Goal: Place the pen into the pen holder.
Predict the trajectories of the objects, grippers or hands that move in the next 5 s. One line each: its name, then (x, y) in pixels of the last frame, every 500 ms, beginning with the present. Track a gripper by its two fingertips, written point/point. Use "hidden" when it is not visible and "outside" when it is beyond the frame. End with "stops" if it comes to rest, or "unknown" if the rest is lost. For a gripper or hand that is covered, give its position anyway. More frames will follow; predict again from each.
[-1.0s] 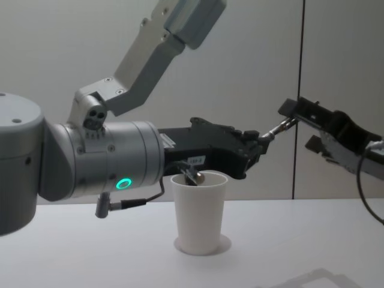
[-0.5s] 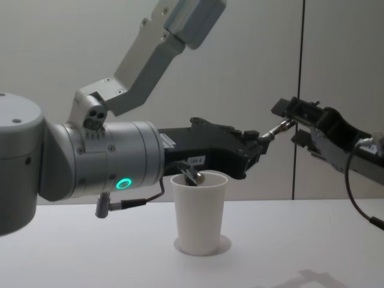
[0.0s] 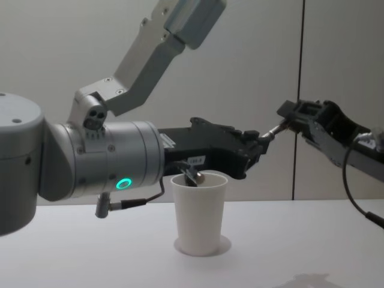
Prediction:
black and silver pen: (271, 134) (273, 131) (283, 134) (294, 138) (295, 134) (293, 130) (282, 126) (271, 122) (259, 119) (246, 119) (233, 125)
left gripper: (264, 144)/(254, 136) (265, 143)/(255, 135) (275, 148)/(250, 133) (287, 155)/(243, 130) (286, 156)/(240, 128) (286, 158)/(237, 127) stops
right gripper: (283, 110)/(292, 124) (287, 106)/(294, 117) (291, 104)/(297, 112) (295, 103)/(302, 109) (293, 99)/(300, 102) (289, 96)/(297, 97) (277, 93)/(284, 94) (265, 91)/(273, 92) (253, 90)/(261, 91) (240, 91)/(249, 91) (228, 93)/(238, 94)

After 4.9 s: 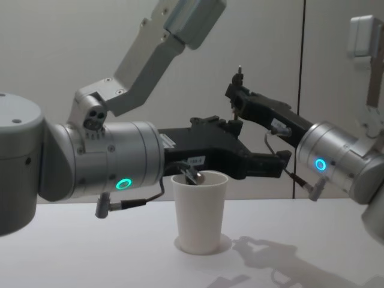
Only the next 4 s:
black and silver pen: (236, 120) (220, 144) (203, 168) (190, 188) (189, 194) (188, 199) stops
right gripper: (230, 92)/(239, 92) (219, 100)/(231, 101) (207, 109)/(223, 109) (198, 115)/(219, 116) (200, 114)/(229, 115) (202, 113)/(240, 115) (219, 111)/(258, 111) (230, 109)/(269, 108) (234, 109)/(274, 106)

